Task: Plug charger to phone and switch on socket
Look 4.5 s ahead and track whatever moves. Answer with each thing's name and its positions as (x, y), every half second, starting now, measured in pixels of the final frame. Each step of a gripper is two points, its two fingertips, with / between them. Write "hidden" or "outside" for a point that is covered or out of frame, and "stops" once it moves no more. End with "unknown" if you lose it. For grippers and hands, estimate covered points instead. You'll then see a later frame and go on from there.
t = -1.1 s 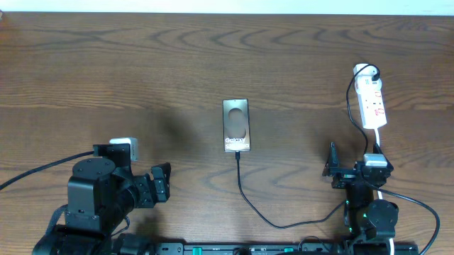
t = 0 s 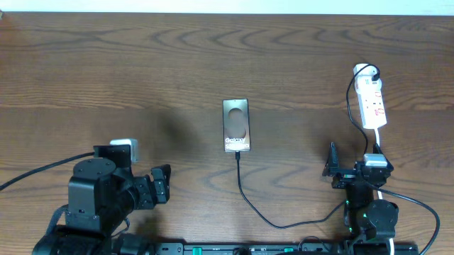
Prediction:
robot's left gripper: (132, 168)/(169, 168) (132, 158)/(170, 158) (130, 138)/(169, 141) (102, 140)/(146, 145) (112, 135)/(152, 137) (117, 144)/(154, 145) stops

